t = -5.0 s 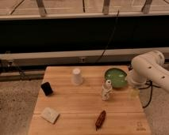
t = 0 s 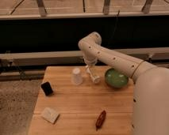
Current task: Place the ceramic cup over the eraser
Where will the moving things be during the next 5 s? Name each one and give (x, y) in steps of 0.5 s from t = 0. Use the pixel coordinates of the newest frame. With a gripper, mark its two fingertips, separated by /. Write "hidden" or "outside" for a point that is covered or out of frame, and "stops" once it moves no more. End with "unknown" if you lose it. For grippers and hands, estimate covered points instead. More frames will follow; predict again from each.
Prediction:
robot's right gripper: (93, 75)/(85, 62) (90, 76)/(82, 63) (87, 75)/(78, 64) (84, 77)/(75, 66) (84, 77)/(75, 66) (84, 77)/(75, 67) (84, 77)/(74, 67) (84, 77)/(74, 67) stops

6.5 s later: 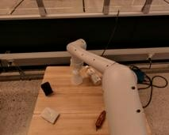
white ceramic cup: (77, 77) (76, 76) (76, 75) (75, 75) (74, 74) (73, 73) (72, 73) (72, 72) (67, 71) (62, 72) (57, 73)
robot's right gripper: (82, 77)/(70, 68) (79, 75)/(73, 71) (76, 74)/(75, 73) (76, 73)/(75, 72) (75, 72)/(74, 71) (74, 70)/(74, 70) (73, 69)/(72, 69) (70, 68)/(69, 67) (66, 67)/(65, 67) (61, 68)/(60, 68) (54, 70)/(53, 70)

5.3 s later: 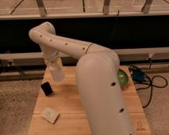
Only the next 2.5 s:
white ceramic cup: (57, 72) (52, 75) (48, 77) (44, 79) (44, 82) (45, 85)
robot's right gripper: (55, 69)/(54, 69) (50, 67)/(49, 67) (45, 71)/(44, 71) (42, 74)/(41, 74) (42, 76)/(41, 76) (43, 80)/(42, 80)

